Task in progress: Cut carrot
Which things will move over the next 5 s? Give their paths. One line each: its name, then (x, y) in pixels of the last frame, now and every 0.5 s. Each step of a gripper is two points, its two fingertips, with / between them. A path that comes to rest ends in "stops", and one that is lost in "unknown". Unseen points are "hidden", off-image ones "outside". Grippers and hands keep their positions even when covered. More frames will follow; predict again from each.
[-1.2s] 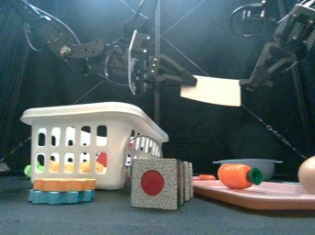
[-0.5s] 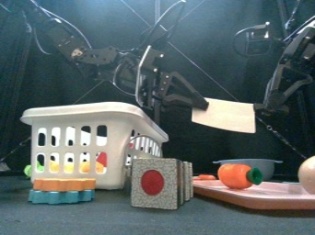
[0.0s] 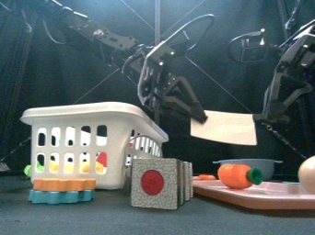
toy cleaver knife: (231, 127) (234, 139) (234, 143) (233, 146) (232, 150) (233, 153) (234, 156) (235, 158) (235, 161) (234, 164) (235, 169)
orange toy carrot: (238, 176) (238, 176) (238, 176) (238, 176) (239, 176) (240, 176) (240, 176) (240, 177) (239, 178) (241, 178) (251, 178)
left gripper: (205, 122)/(204, 119) (207, 135)/(206, 132) (207, 141)/(206, 138) (206, 144)/(205, 141) (205, 147)/(204, 144) (205, 151)/(204, 148) (206, 154)/(205, 151) (207, 157)/(206, 154) (206, 159)/(205, 156) (206, 162)/(205, 159) (206, 167)/(205, 164)
right gripper: (266, 123)/(264, 119) (268, 134)/(266, 130) (269, 136)/(266, 133) (268, 140)/(266, 137) (268, 145)/(266, 141) (269, 148)/(266, 145) (271, 151)/(269, 148) (273, 154)/(270, 150) (274, 157)/(271, 154) (274, 160)/(271, 156) (276, 163)/(273, 159)

